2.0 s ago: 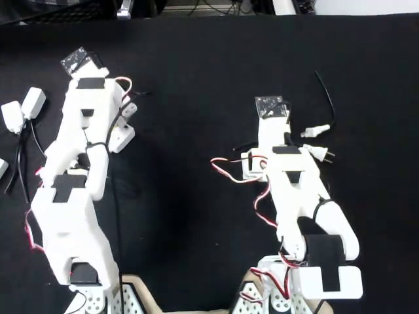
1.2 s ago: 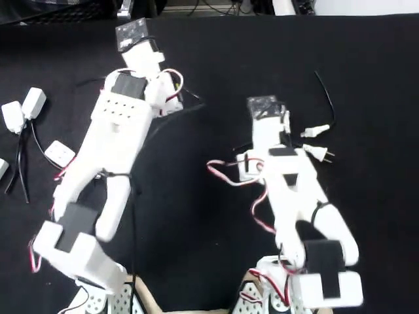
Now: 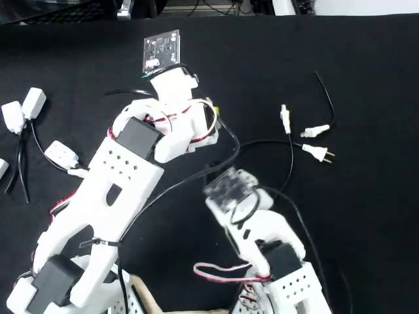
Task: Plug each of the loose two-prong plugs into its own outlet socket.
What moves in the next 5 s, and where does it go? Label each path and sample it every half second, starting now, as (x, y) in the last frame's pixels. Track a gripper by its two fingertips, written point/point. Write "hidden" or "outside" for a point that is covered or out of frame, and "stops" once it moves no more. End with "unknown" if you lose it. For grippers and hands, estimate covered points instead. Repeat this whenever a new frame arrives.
left gripper: (173, 122)/(180, 123) (179, 130)/(186, 130) (183, 137)/(190, 136) (182, 140)/(188, 137) (187, 144)/(193, 141) (193, 149)/(200, 145) (192, 150)/(198, 146) (186, 150)/(193, 146) (192, 162)/(199, 158) (192, 160)/(199, 156) (196, 150)/(202, 146)
right gripper: (206, 167)/(211, 164) (204, 175)/(209, 172) (202, 182)/(207, 179) (202, 185)/(206, 181) (204, 188)/(207, 184) (206, 191)/(209, 186) (208, 191)/(211, 186) (211, 190)/(213, 184) (217, 186)/(220, 181) (222, 184)/(225, 179) (211, 189)/(214, 184)

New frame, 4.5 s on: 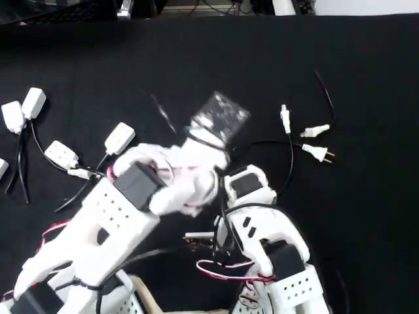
left gripper: (192, 160)/(199, 156) (196, 150)/(202, 146) (189, 157)/(195, 153) (195, 166)/(201, 162) (189, 158)/(196, 154) (186, 155)/(193, 151) (197, 167)/(204, 163) (142, 138)/(149, 136) (100, 114)/(107, 112) (102, 116)/(108, 111) (103, 121)/(108, 114)
right gripper: (222, 184)/(225, 179) (211, 189)/(214, 184) (216, 186)/(219, 181) (220, 185)/(223, 179) (209, 191)/(212, 186) (211, 189)/(214, 184) (224, 183)/(227, 178) (235, 191)/(239, 187) (239, 201)/(243, 198) (235, 206)/(239, 203) (234, 207)/(238, 204)

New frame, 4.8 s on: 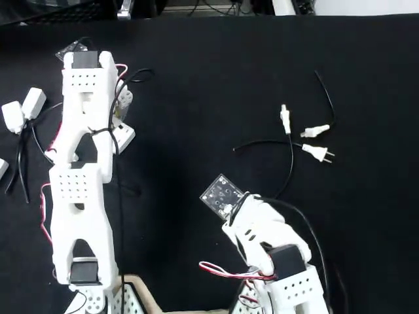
white two-prong plug with black cord: (109, 118) (109, 120) (106, 114) (116, 116) (112, 121) (113, 121) (115, 120) (118, 120) (106, 119) (98, 118) (135, 118)
white outlet socket with black cord: (120, 139) (120, 139) (120, 139) (120, 139) (119, 139) (119, 139) (119, 138) (119, 138) (110, 141) (99, 145) (99, 145)
left gripper: (103, 120)/(108, 114) (103, 122)/(108, 115) (100, 116)/(105, 110) (110, 118)/(115, 111) (106, 123)/(111, 116) (107, 123)/(112, 116) (109, 122)/(114, 116) (112, 122)/(117, 115) (101, 121)/(106, 114) (92, 120)/(97, 113) (129, 119)/(135, 112)

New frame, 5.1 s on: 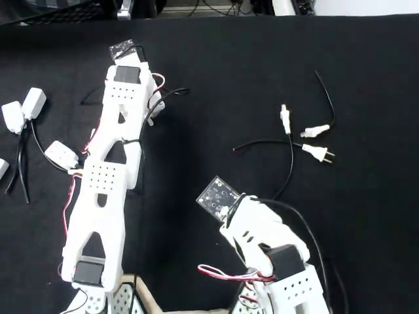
white two-prong plug with black cord: (143, 118) (144, 117) (145, 116) (145, 114) (145, 112) (142, 116) (137, 120) hidden hidden (151, 48) (147, 76)
left gripper: (137, 118)/(143, 112) (138, 117)/(143, 111) (138, 116)/(144, 110) (139, 114)/(145, 108) (139, 113)/(146, 106) (137, 116)/(143, 110) (132, 119)/(139, 114) (140, 104)/(148, 99) (146, 80)/(154, 75) (146, 56)/(156, 52) (142, 82)/(153, 78)
right gripper: (232, 208)/(236, 205) (232, 208)/(236, 205) (232, 208)/(236, 205) (232, 208)/(236, 205) (232, 208)/(236, 205) (232, 208)/(236, 205) (232, 208)/(236, 205) (232, 208)/(236, 205) (230, 203)/(234, 200) (226, 195)/(230, 192) (190, 169)/(193, 166)

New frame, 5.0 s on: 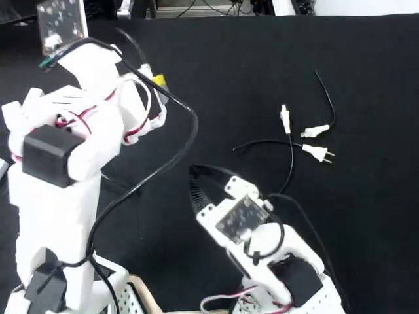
white two-prong plug with black cord: (147, 76) hidden (177, 114) hidden hidden hidden hidden hidden hidden hidden hidden
left gripper: (142, 82)/(153, 78) (160, 100)/(169, 96) (173, 122)/(183, 116) (162, 125)/(170, 119) (156, 129)/(163, 123) (155, 135)/(162, 129) (140, 139)/(147, 133) (134, 144)/(140, 138) (89, 133)/(96, 128) (69, 142)/(76, 139) (75, 146)/(81, 142)
right gripper: (190, 169)/(193, 166) (172, 169)/(177, 164) (181, 160)/(185, 156) (185, 158)/(189, 153) (186, 158)/(191, 154) (189, 160)/(193, 155) (181, 158)/(186, 153) (183, 156)/(188, 152) (185, 170)/(189, 166) (185, 178)/(189, 174) (185, 178)/(189, 174)

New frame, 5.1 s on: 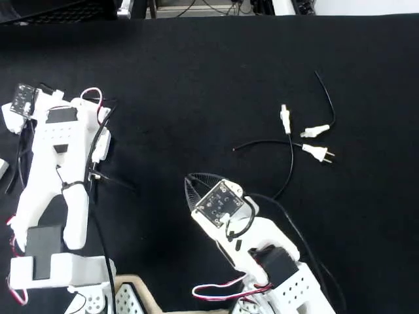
white outlet socket with black cord: (99, 145) (99, 145) (99, 145) (99, 145) (99, 145) (100, 145) (101, 146) (100, 151) (99, 156) stops
left gripper: (77, 146)/(83, 142) (79, 147)/(84, 141) (82, 147)/(85, 140) (85, 148)/(88, 140) (86, 148)/(89, 140) (87, 149)/(90, 142) (88, 150)/(91, 143) (89, 148)/(92, 140) (90, 145)/(93, 137) stops

